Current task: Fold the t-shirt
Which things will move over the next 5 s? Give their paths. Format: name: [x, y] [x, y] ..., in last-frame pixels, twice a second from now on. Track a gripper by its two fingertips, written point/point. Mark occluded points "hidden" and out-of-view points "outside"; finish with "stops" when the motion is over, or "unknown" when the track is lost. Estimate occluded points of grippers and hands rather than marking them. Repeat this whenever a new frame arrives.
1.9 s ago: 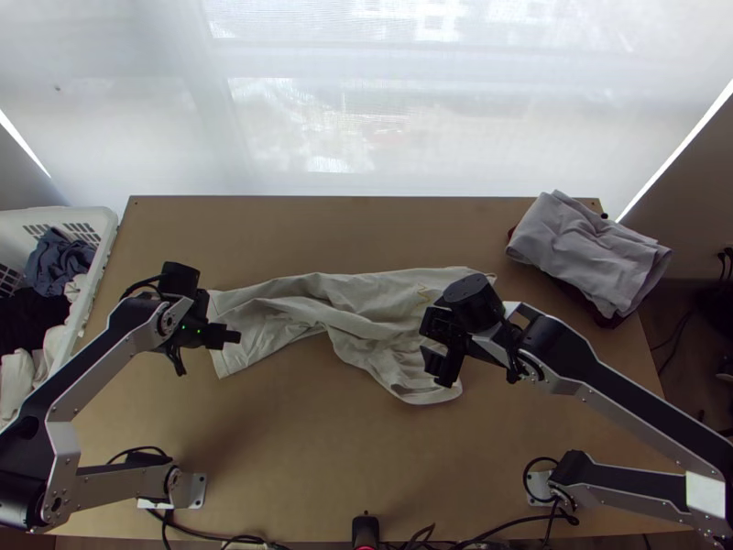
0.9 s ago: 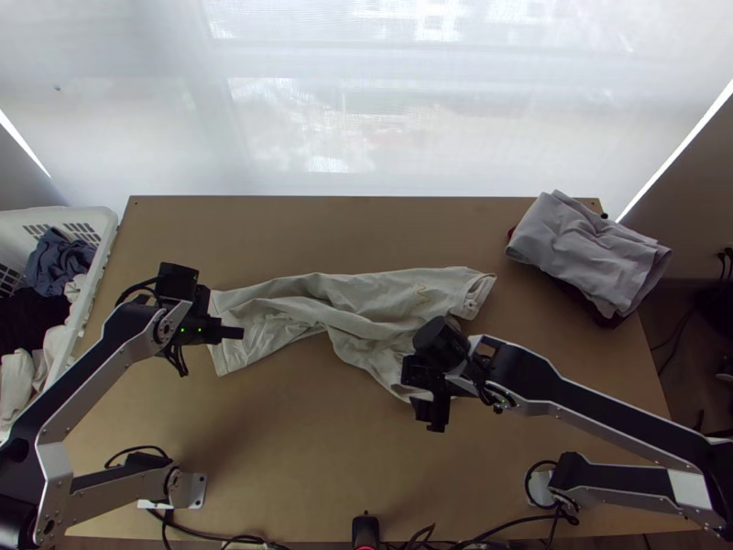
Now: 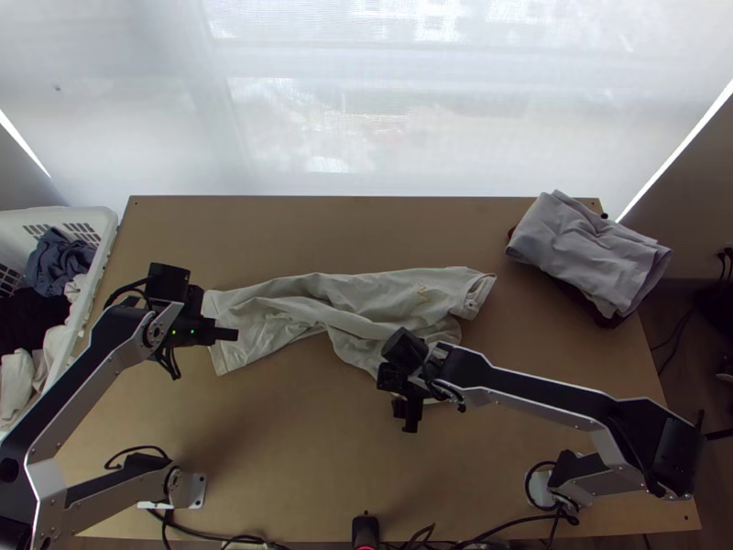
beige t-shirt: [363, 320] [349, 310] [335, 301] [330, 281] [339, 243] [349, 231] [350, 328] [350, 331] [350, 334] [352, 321] [356, 298]
robot's left gripper: [212, 332]/[212, 332] [210, 331]/[210, 331] [196, 308]/[196, 308] [155, 265]/[155, 265] [79, 203]/[79, 203] outside outside [124, 324]/[124, 324] [167, 269]/[167, 269] [179, 219]/[179, 219] [193, 199]/[193, 199]
robot's right gripper: [390, 403]/[393, 374] [399, 377]/[399, 376] [424, 294]/[424, 294] [482, 220]/[482, 219] [560, 165]/[561, 164] [706, 138]/[707, 138] outside [595, 269]/[595, 269] [499, 242]/[499, 241] [477, 193]/[477, 193] [457, 167]/[458, 167]

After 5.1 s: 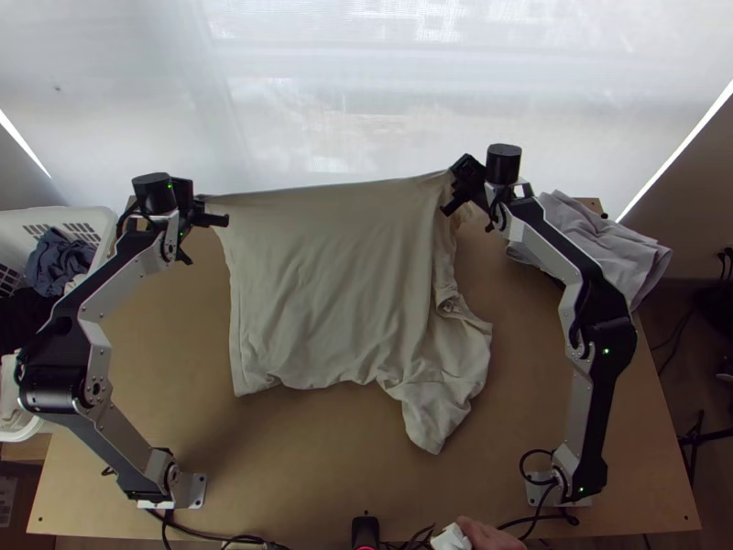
beige t-shirt: [357, 294] [360, 291] [360, 296] [361, 306] [362, 314] stops
robot's left gripper: [197, 197]/[197, 197] [213, 198]/[213, 198] [211, 211]/[211, 211] [207, 226]/[207, 226] [211, 246]/[211, 246] [214, 270]/[218, 271] [205, 300]/[238, 307] [220, 347]/[250, 354] [229, 373]/[255, 379] [241, 386]/[241, 386] [212, 378]/[212, 378]
robot's right gripper: [455, 166]/[456, 166] [452, 168]/[452, 167] [454, 179]/[454, 179] [460, 202]/[460, 202] [466, 231]/[466, 231] [457, 262]/[473, 246] [456, 279]/[485, 249] [457, 302]/[487, 269] [455, 334]/[481, 297] [456, 346]/[481, 307] [447, 387]/[464, 343]

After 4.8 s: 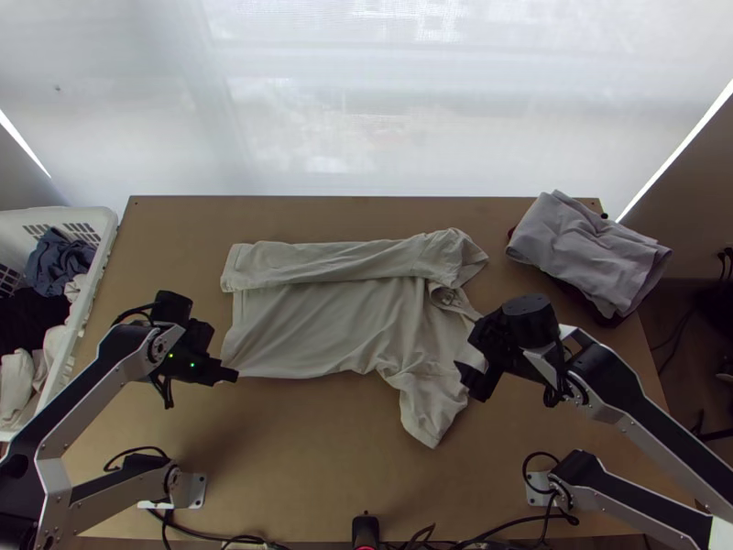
beige t-shirt: [362, 317] [360, 319] [360, 319] [360, 319] [360, 319] [359, 322] [358, 339] [357, 349] [356, 340] [355, 326] [356, 316]
robot's left gripper: [223, 379]/[223, 379] [206, 376]/[206, 376] [202, 374]/[202, 374] [198, 372]/[198, 372] [198, 372]/[198, 372] [193, 375]/[193, 375] [188, 387]/[188, 387] [182, 404]/[182, 404] [180, 357]/[180, 357] [195, 315]/[195, 315] [204, 285]/[204, 285]
robot's right gripper: [451, 363]/[474, 322] [443, 430]/[450, 382] [439, 470]/[439, 422] [424, 449]/[426, 409] [429, 422]/[430, 416] [450, 422]/[450, 422] [474, 441]/[474, 441] [479, 449]/[479, 448] [466, 395]/[466, 395] [462, 322]/[462, 322] [461, 270]/[461, 270]

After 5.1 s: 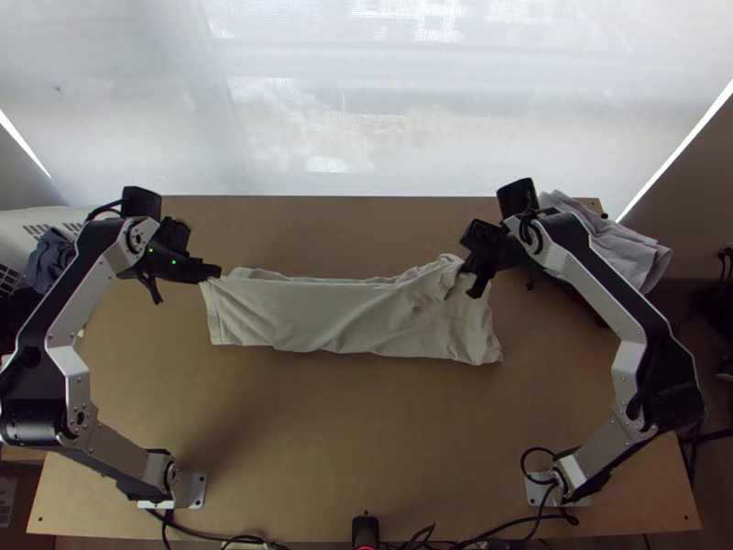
beige t-shirt: [356, 314] [359, 310] [360, 308] [360, 308] [360, 308] [360, 308] [360, 308] [362, 308] [361, 305] [371, 297] [391, 295]
robot's left gripper: [205, 278]/[205, 278] [212, 268]/[212, 268] [208, 280]/[233, 283] [197, 294]/[230, 296] [203, 296]/[236, 296] [208, 299]/[241, 297] [216, 304]/[247, 301] [243, 306]/[253, 304] [254, 279]/[256, 279] [289, 251]/[290, 251] [325, 236]/[326, 236]
robot's right gripper: [460, 266]/[461, 265] [460, 254]/[460, 254] [454, 276]/[470, 251] [434, 264]/[455, 231] [395, 305]/[410, 269] [388, 323]/[402, 290] [392, 324]/[406, 293] [394, 323]/[408, 292] [394, 324]/[409, 294] [397, 322]/[412, 292] [414, 307]/[432, 273]

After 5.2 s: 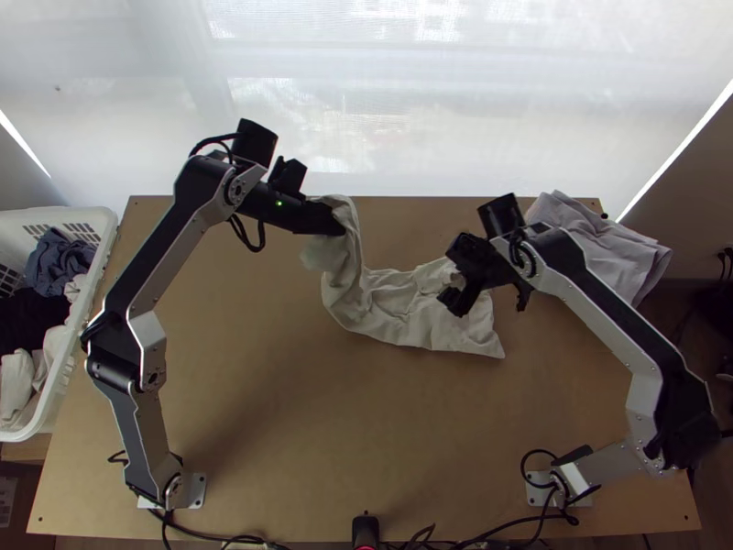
beige t-shirt: [399, 294] [417, 298] [431, 301] stops
robot's left gripper: [344, 235]/[345, 235] [413, 253]/[414, 254] [452, 272]/[453, 272] [467, 284]/[478, 289] [411, 279]/[437, 288] [359, 308]/[384, 319] [345, 313]/[369, 326] [345, 300]/[371, 313] [377, 277]/[403, 290] [384, 288]/[410, 301] [366, 280]/[393, 291]
robot's right gripper: [432, 302]/[453, 268] [471, 306]/[498, 277] [483, 307]/[513, 281] [487, 313]/[517, 286] [476, 305]/[505, 277] [426, 312]/[448, 282] [428, 332]/[449, 303] [434, 314]/[457, 280] [442, 346]/[460, 309] [465, 337]/[488, 305] [477, 343]/[502, 312]

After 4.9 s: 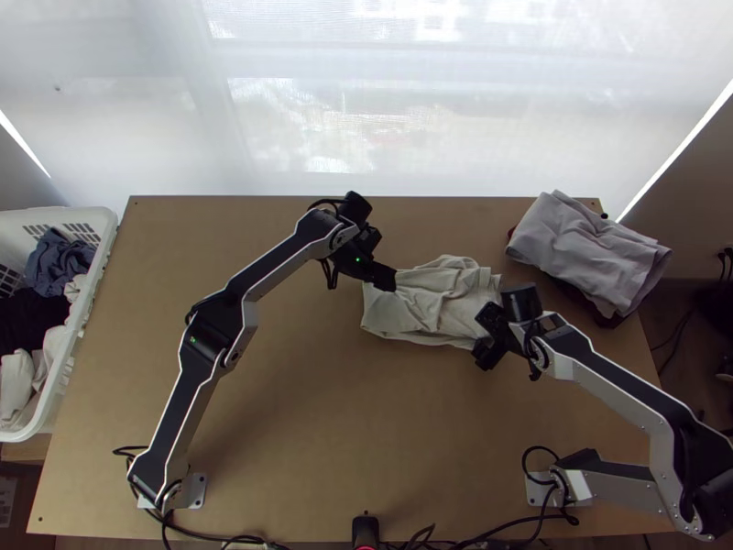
beige t-shirt: [433, 305] [433, 306] [433, 307] [435, 307] [435, 307] [435, 307] [435, 307] [435, 306] [436, 303] [451, 293] [471, 283]
robot's left gripper: [367, 281]/[393, 292] [376, 277]/[403, 289] [373, 278]/[399, 290] [361, 278]/[388, 290] [354, 277]/[380, 289] [353, 272]/[380, 284] [352, 269]/[380, 281] [349, 269]/[378, 281] [350, 270]/[378, 282] [345, 266]/[374, 278] [327, 258]/[358, 270]
robot's right gripper: [476, 341]/[501, 310] [458, 319]/[486, 286] [456, 323]/[482, 295] [476, 328]/[503, 300] [497, 333]/[525, 305] [470, 333]/[495, 298] [421, 349]/[437, 310] [412, 350]/[426, 313] [412, 326]/[423, 303] [429, 302]/[432, 298] [486, 240]/[490, 237]

